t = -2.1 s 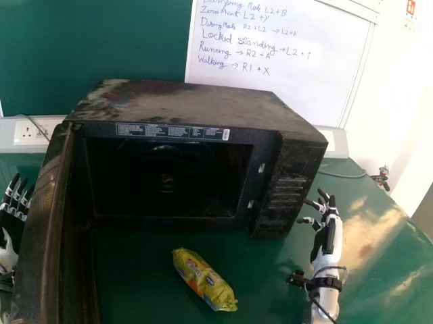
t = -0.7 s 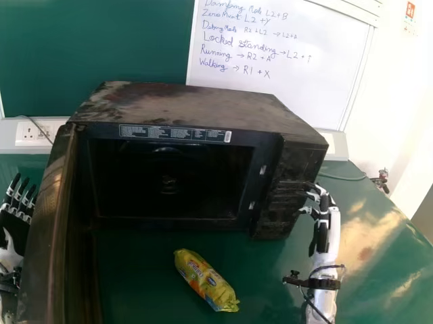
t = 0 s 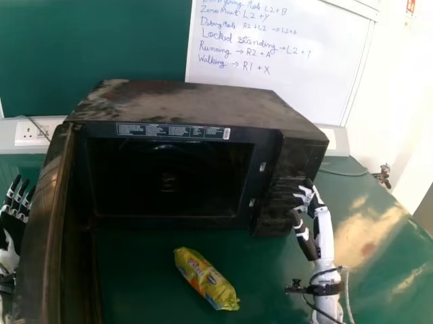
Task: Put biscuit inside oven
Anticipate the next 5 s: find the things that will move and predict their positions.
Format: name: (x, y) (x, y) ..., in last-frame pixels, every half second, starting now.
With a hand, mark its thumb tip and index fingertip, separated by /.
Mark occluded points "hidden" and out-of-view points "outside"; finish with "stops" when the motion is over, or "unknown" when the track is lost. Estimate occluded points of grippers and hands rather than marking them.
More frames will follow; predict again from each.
right robot hand: (292, 211)/(298, 181) (246, 245)/(253, 207) (236, 248)/(246, 208) (226, 252)/(239, 210) (214, 259)/(226, 216) (201, 269)/(214, 229) (194, 275)/(208, 236) (192, 279)/(208, 242) (193, 280)/(210, 244) (194, 287)/(213, 251) (195, 289)/(214, 252)

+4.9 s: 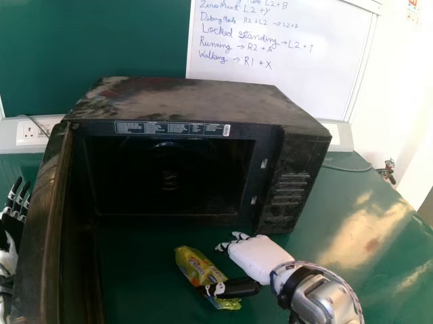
right robot hand: (196, 289)/(214, 252) (194, 290)/(212, 252) (189, 300)/(206, 258) (187, 305)/(204, 263) (187, 305)/(204, 263) (190, 302)/(203, 262) (191, 283)/(202, 257) (191, 287)/(201, 259) (196, 281)/(207, 259) (193, 267)/(206, 251) (191, 253)/(204, 243)

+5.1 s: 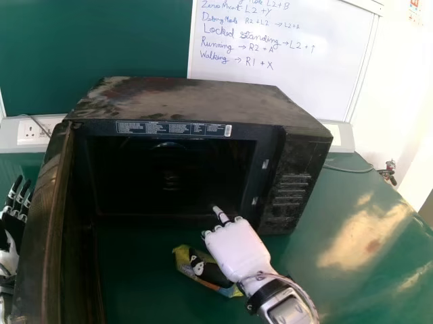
yellow-green biscuit packet: (207, 271) (208, 274) (206, 272) (206, 273) (206, 273) (206, 271) (207, 268) (208, 265) (205, 263) (206, 248) (207, 238)
right robot hand: (191, 250)/(204, 242) (196, 247)/(206, 236) (189, 281)/(205, 251) (187, 298)/(205, 255) (191, 295)/(207, 258) (192, 287)/(207, 255) (196, 280)/(208, 254) (201, 275)/(210, 255) (197, 274)/(208, 253) (197, 262)/(211, 240) (198, 251)/(215, 230)

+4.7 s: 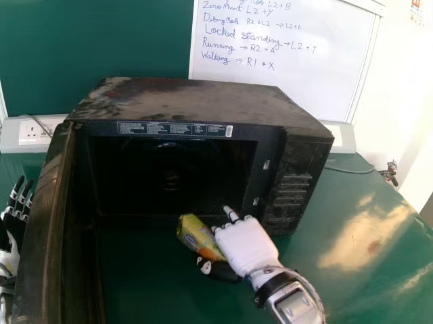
yellow-green biscuit packet: (207, 244) (207, 234) (202, 224) (196, 213) (190, 204) (188, 200) (188, 196) (187, 192) (182, 186) (177, 182) (175, 181)
right robot hand: (198, 258)/(212, 236) (198, 246)/(216, 226) (194, 238)/(213, 216) (188, 227)/(207, 205) (183, 219)/(201, 197) (181, 213)/(199, 192) (180, 208)/(198, 188) (179, 203)/(198, 183) (174, 197)/(193, 178) (169, 192)/(187, 173) (166, 192)/(183, 173)

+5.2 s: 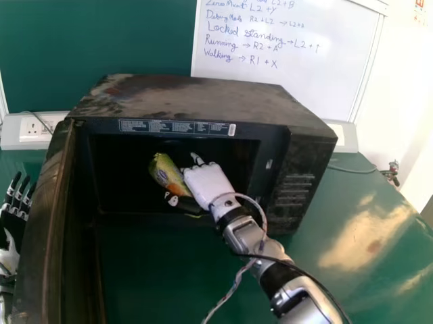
yellow-green biscuit packet: (175, 182) (176, 183) (177, 182) (178, 173) (178, 172) (179, 170) (182, 173) (184, 183) (178, 188) stops
right robot hand: (166, 193)/(182, 174) (167, 193)/(183, 175) (167, 192)/(183, 173) (168, 182)/(187, 165) (169, 181)/(187, 164) (169, 179)/(188, 162) (171, 176)/(190, 159) (171, 175)/(192, 156) (166, 178)/(187, 156) (161, 180)/(182, 155) (167, 186)/(186, 160)

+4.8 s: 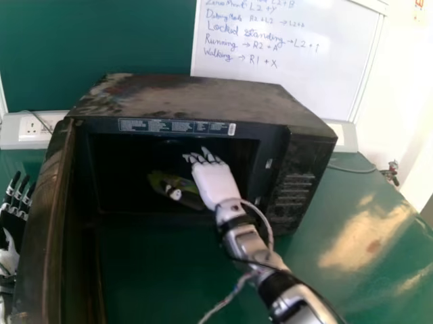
left robot hand: (1, 221)/(19, 171) (1, 221)/(20, 173) (1, 221)/(21, 175) (1, 221)/(22, 176) (1, 221)/(22, 176) (1, 223)/(21, 175) (1, 225)/(20, 174) (1, 227)/(19, 173) (0, 227)/(19, 170) (0, 222)/(14, 169) (0, 222)/(10, 175)
right robot hand: (162, 183)/(182, 157) (175, 191)/(192, 165) (188, 199)/(202, 172) (217, 207)/(222, 184) (268, 200)/(266, 187) (299, 198)/(292, 185) (309, 204)/(299, 186) (319, 211)/(306, 187) (323, 213)/(309, 187) (326, 216)/(310, 188) (329, 219)/(312, 192)

